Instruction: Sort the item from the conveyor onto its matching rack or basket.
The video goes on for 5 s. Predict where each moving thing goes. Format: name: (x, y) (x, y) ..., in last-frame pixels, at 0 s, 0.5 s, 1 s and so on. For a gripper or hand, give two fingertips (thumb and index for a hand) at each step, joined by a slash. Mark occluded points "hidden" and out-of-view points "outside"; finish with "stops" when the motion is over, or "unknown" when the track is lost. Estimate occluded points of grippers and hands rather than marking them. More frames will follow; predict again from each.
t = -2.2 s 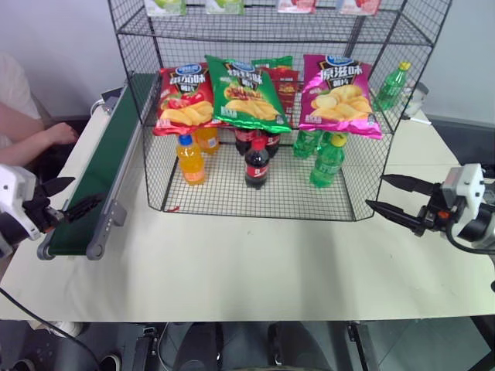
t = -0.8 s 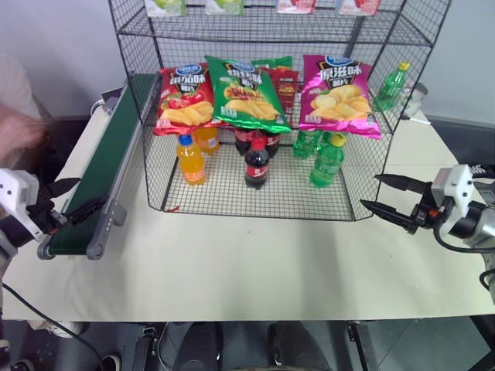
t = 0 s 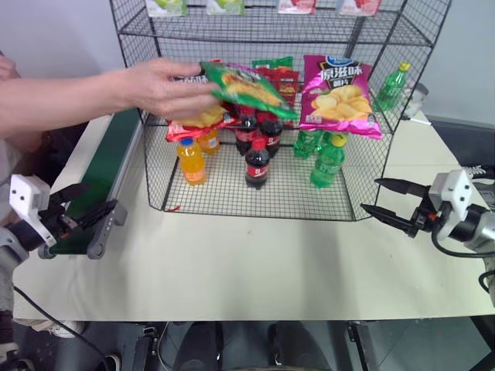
green chip bag: (247, 88) (81, 67) (74, 77) (137, 78) (132, 94) (126, 109) (117, 127) (106, 147) (96, 170) (89, 189) (86, 197)
left gripper: (88, 185)/(118, 200) (95, 187)/(122, 203) (98, 194)/(125, 209) (96, 199)/(124, 214) (95, 198)/(123, 215) (79, 201)/(109, 227) (43, 218)/(77, 250) (23, 233)/(57, 261) (23, 235)/(54, 263) (27, 236)/(55, 263) (31, 235)/(58, 262)
right gripper: (374, 180)/(360, 205) (371, 182)/(357, 207) (365, 185)/(353, 209) (357, 185)/(345, 209) (322, 194)/(316, 222) (283, 204)/(282, 235) (261, 206)/(259, 242) (257, 205)/(255, 246) stops
hand on the left: (200, 68)/(219, 87) (47, 26)/(48, 52) (39, 82)/(47, 92) (36, 127)/(45, 134) (30, 133)/(39, 139) (31, 141)/(39, 148) (33, 143)/(40, 149) (34, 143)/(42, 148) outside outside outside
hand on the right: (12, 62)/(19, 75) outside (71, 84)/(83, 86) (111, 68)/(119, 74) (80, 69)/(99, 74) (62, 71)/(85, 74) outside outside outside outside outside

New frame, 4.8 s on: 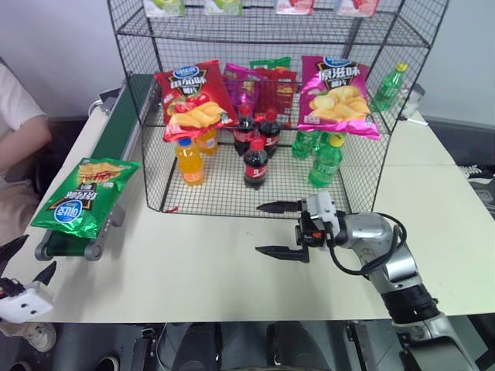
green chip bag: (86, 197) (86, 197) (86, 197) (87, 196) (85, 197) (90, 194) (92, 188) (90, 185) (90, 180) (90, 182) (91, 187)
left gripper: (29, 234)/(56, 261) (32, 236)/(60, 262) (32, 237)/(60, 263) (8, 212)/(42, 238) (34, 207)/(65, 232) (50, 193)/(82, 216) (56, 187)/(87, 209) (53, 188)/(85, 209) (52, 183)/(84, 205) (49, 185)/(82, 208) (47, 192)/(81, 215)

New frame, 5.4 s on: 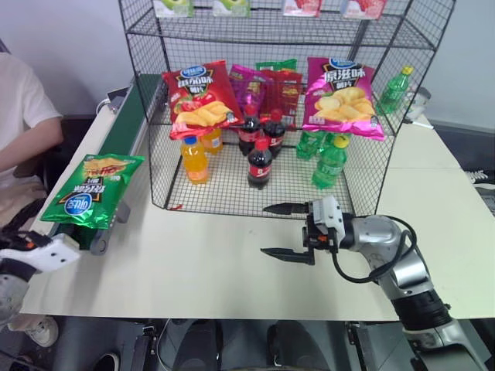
green chip bag: (93, 191) (83, 183) (86, 189) (90, 192) (94, 190) (97, 179) (101, 189) (106, 205) (131, 221) (191, 240) (211, 240)
left gripper: (46, 199)/(80, 220) (40, 185)/(77, 210) (37, 198)/(71, 224) (42, 207)/(74, 229) (49, 194)/(84, 213) (73, 191)/(92, 198) (79, 210)/(87, 212) (80, 234)/(80, 233) (107, 254)/(99, 249) (151, 265)/(140, 251) (169, 261)/(159, 246)
right gripper: (262, 209)/(260, 249) (265, 205)/(261, 245) (265, 202)/(261, 241) (265, 200)/(260, 238) (266, 199)/(261, 239) (268, 194)/(262, 235) (266, 193)/(262, 234) (264, 193)/(260, 234) (261, 197)/(260, 238) (272, 216)/(280, 234) (265, 234)/(271, 254)

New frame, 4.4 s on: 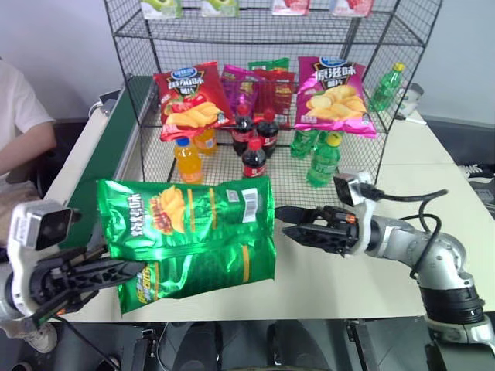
green chip bag: (186, 240) (210, 242) (216, 232) (223, 229) (236, 217) (236, 136) (259, 101) (262, 95) (266, 89) (266, 83) (272, 89)
left gripper: (146, 266)/(136, 252) (168, 263)/(158, 247) (176, 252)/(166, 239) (176, 246)/(171, 231) (172, 235)/(171, 219) (170, 219)/(161, 202) (175, 216)/(163, 199) (173, 214)/(155, 193) (171, 211)/(148, 187) (169, 208)/(142, 182) (170, 202)/(142, 176)
right gripper: (273, 212)/(281, 230) (268, 233)/(275, 253) (255, 236)/(258, 260) (251, 234)/(254, 251) (252, 223)/(254, 234) (277, 149)/(266, 166) (290, 109)/(277, 128) (287, 102)/(275, 121) (284, 95)/(272, 113) (283, 89)/(270, 107) (290, 96)/(277, 112)
hand on the left: outside outside (11, 218)/(15, 226) (11, 221)/(16, 229) (11, 223)/(17, 232) (12, 222)/(18, 230) (11, 224)/(15, 233) (10, 225)/(14, 234) (8, 225)/(13, 234) (11, 222)/(17, 232) (27, 202)/(39, 215)

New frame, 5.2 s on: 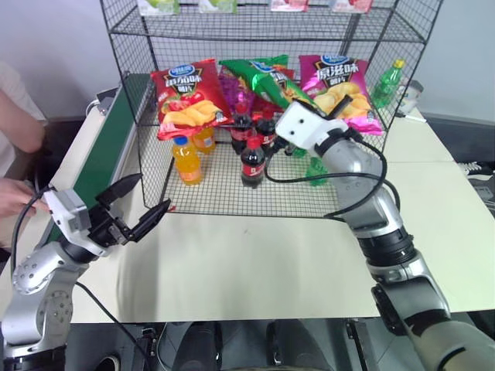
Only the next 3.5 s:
green chip bag: (274, 91) (267, 93) (257, 94) (256, 94) (254, 90) (244, 86) (245, 91) (249, 93)
left gripper: (171, 199)/(142, 174) (172, 201)/(142, 176) (171, 203)/(144, 178) (173, 202)/(145, 178) (172, 205)/(145, 182) (172, 204)/(143, 182) (169, 207)/(141, 185) (156, 214)/(131, 193)
right gripper: (293, 99)/(279, 114) (290, 96)/(263, 110) (275, 79)/(248, 111) (257, 75)/(239, 104) (249, 83)/(237, 100) (234, 77)/(221, 94) (247, 83)/(226, 105) (326, 187)/(316, 206)
hand on the left: (34, 194)/(48, 208) (27, 199)/(33, 210) (14, 224)/(19, 234) (15, 225)/(22, 234) (15, 226)/(22, 234) (15, 226)/(21, 234) (15, 225)/(21, 234) (17, 222)/(23, 231)

